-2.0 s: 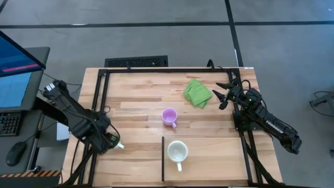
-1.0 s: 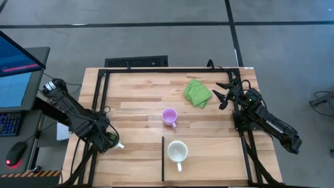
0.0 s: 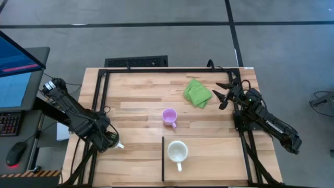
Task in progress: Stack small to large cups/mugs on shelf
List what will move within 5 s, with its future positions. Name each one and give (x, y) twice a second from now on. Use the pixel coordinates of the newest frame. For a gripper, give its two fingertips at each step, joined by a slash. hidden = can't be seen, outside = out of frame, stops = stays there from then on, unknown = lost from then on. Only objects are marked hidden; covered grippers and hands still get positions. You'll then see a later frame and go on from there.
green mug with white handle: (112, 140) (112, 140) (112, 140) (112, 140) (112, 140) (112, 140) (113, 140) (115, 140) (117, 139) (125, 131) (143, 114)
robot's left gripper: (103, 135)/(109, 137) (103, 136)/(108, 138) (104, 136)/(109, 139) (106, 137)/(111, 140) (106, 137)/(111, 140) (107, 136)/(112, 139) (109, 136)/(113, 139) (109, 138)/(110, 138) (110, 136)/(111, 136) (122, 126)/(122, 126) (140, 106)/(140, 106)

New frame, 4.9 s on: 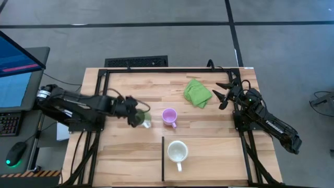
green mug with white handle: (141, 119) (149, 98) (160, 97) (172, 96) (171, 99) (170, 101) (170, 100) (171, 100) stops
robot's left gripper: (137, 111)/(137, 111) (143, 90)/(143, 90) (157, 84)/(157, 84) (169, 88)/(169, 88) (169, 93)/(169, 93) (168, 93)/(168, 93) (170, 92)/(170, 92) (171, 91)/(171, 91) (169, 94)/(169, 94) stops

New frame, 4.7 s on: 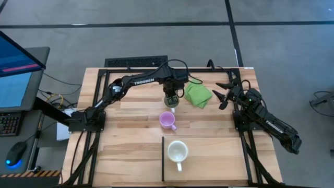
robot's left gripper: (170, 94)/(170, 95) (170, 94)/(170, 95) (170, 96)/(171, 98) (169, 96)/(170, 100) (168, 95)/(170, 100) (168, 90)/(170, 95) (168, 84)/(170, 89) (166, 70)/(167, 77) (154, 60)/(156, 68) (144, 70)/(146, 77) (137, 84)/(139, 90)

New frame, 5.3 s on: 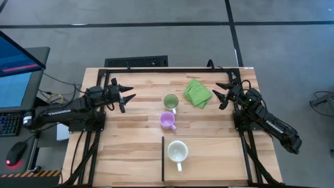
robot's left gripper: (134, 87)/(136, 93) (128, 89)/(131, 95) (129, 91)/(131, 97) (127, 89)/(130, 95) (128, 91)/(130, 97) stops
robot's right gripper: (213, 90)/(216, 83) (213, 90)/(216, 83) (216, 87)/(219, 80) (203, 86)/(204, 78) (190, 82)/(191, 73) (178, 95)/(177, 87) (172, 97)/(171, 89) (170, 97)/(168, 89) stops

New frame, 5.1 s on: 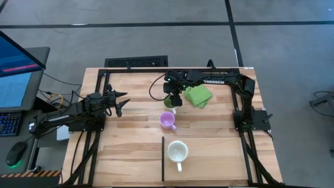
green mug with white handle: (171, 103) (171, 103) (171, 103) (171, 103) (175, 101) (182, 98) (196, 103) (203, 118) (207, 137) (208, 147) (206, 152)
robot's right gripper: (169, 99)/(169, 91) (170, 101)/(169, 93) (169, 100)/(169, 95) (169, 98)/(169, 98) (171, 97)/(171, 97) (183, 88)/(183, 87) (198, 94)/(198, 94) (203, 111)/(203, 111) (207, 129)/(207, 129) (206, 142)/(206, 141) (204, 143)/(205, 141)

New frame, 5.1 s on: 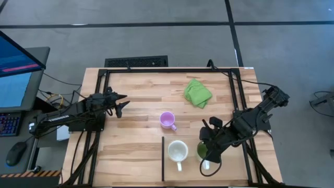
robot's right gripper: (204, 144)/(205, 141) (204, 147)/(204, 144) (204, 147)/(204, 144) (203, 146)/(204, 144) (203, 147)/(204, 142) (203, 148)/(204, 141) (204, 147)/(205, 140) (208, 141)/(208, 134) (208, 101)/(210, 93) (219, 83)/(222, 76) (226, 90)/(228, 84)

